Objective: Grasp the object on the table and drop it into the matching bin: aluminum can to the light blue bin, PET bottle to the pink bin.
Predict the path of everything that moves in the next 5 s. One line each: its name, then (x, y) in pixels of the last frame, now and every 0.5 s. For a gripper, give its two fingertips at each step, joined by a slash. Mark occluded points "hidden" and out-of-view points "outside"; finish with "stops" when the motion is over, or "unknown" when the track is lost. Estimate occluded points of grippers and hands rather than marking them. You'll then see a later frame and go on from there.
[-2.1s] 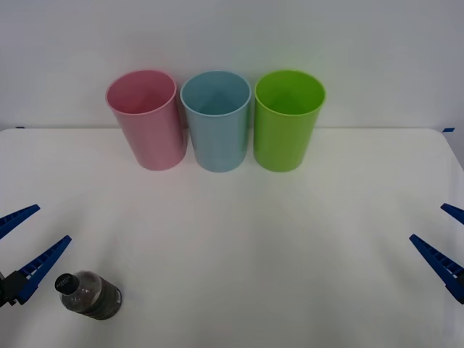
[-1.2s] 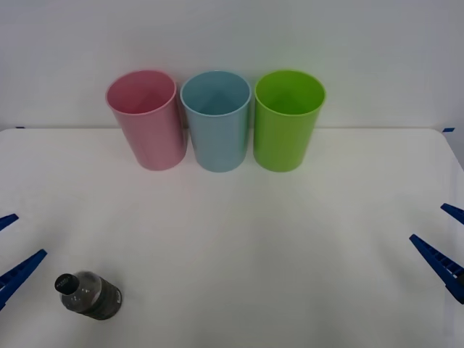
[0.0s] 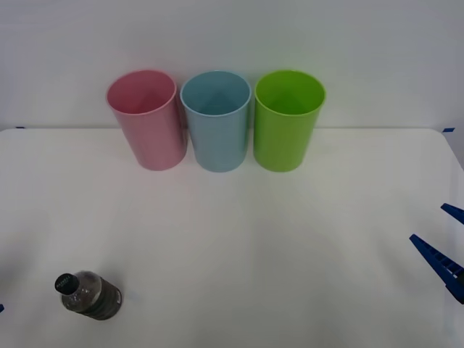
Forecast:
PET bottle with black cap: (90, 295) (90, 295) (90, 295) (90, 295) (90, 295) (90, 295) (91, 295) (90, 294) (90, 291) (86, 289) (58, 284)
left gripper: (0, 258)/(3, 307) (3, 272)/(19, 326) (20, 276)/(36, 328) (41, 273)/(54, 324) (63, 269)/(76, 320) (81, 266)/(93, 316) (95, 265)/(106, 315) (100, 268)/(112, 314) (102, 274)/(111, 305) (99, 280)/(105, 300) (75, 276)/(82, 293)

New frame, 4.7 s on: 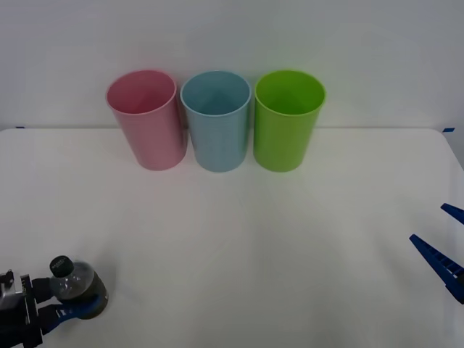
PET bottle with black cap: (79, 288) (40, 280) (33, 235) (34, 181) (46, 116) (60, 58) (89, 38) (111, 24) (119, 22) (123, 21) hidden
left gripper: (93, 280)/(99, 298) (59, 272)/(66, 288) (51, 225)/(61, 238) (50, 171)/(64, 181) (61, 107)/(76, 115) (75, 50)/(91, 57) (99, 33)/(114, 39) (119, 24)/(135, 28) (126, 22)/(142, 27) (123, 26)/(144, 31) (107, 35)/(141, 42)

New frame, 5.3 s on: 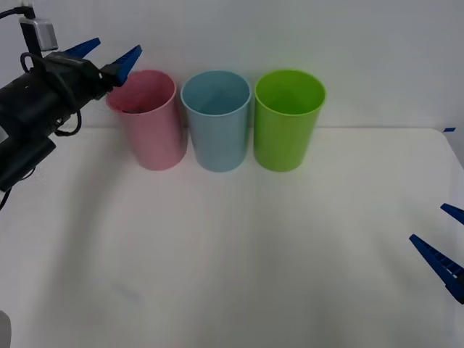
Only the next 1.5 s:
left gripper: (99, 40)/(140, 47) (65, 89)/(105, 104) (32, 137)/(70, 160) (1, 183)/(38, 213)

